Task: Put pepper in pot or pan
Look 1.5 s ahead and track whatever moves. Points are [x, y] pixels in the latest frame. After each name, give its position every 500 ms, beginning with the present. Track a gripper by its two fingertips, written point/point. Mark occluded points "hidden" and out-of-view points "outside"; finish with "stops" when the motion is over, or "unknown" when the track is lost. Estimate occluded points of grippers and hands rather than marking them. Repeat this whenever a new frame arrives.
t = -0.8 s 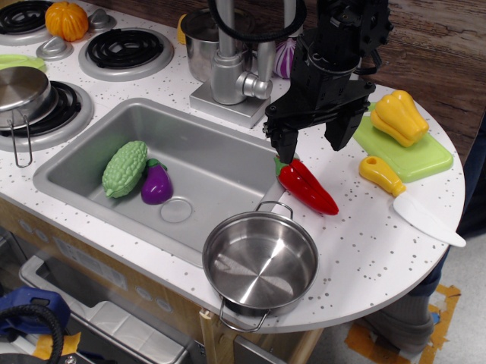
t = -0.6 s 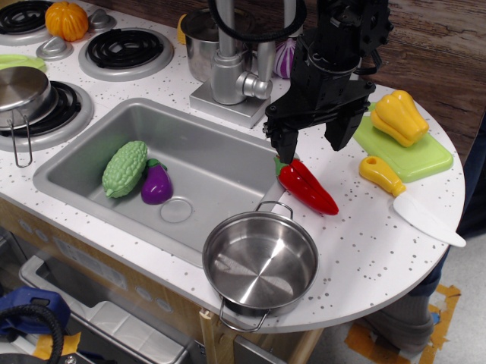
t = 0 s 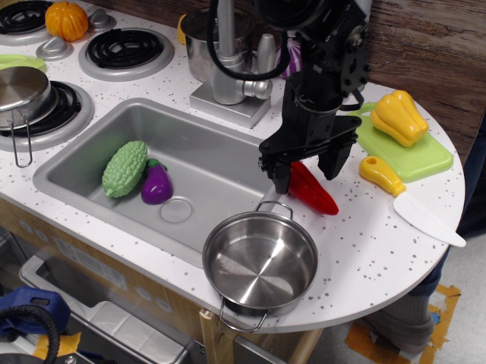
red chili pepper: [306, 186] [302, 187] [283, 193] [264, 200]
black robot gripper: [282, 191]/[330, 178] [274, 200]/[317, 185] [255, 204]/[297, 189] [235, 208]/[277, 193]

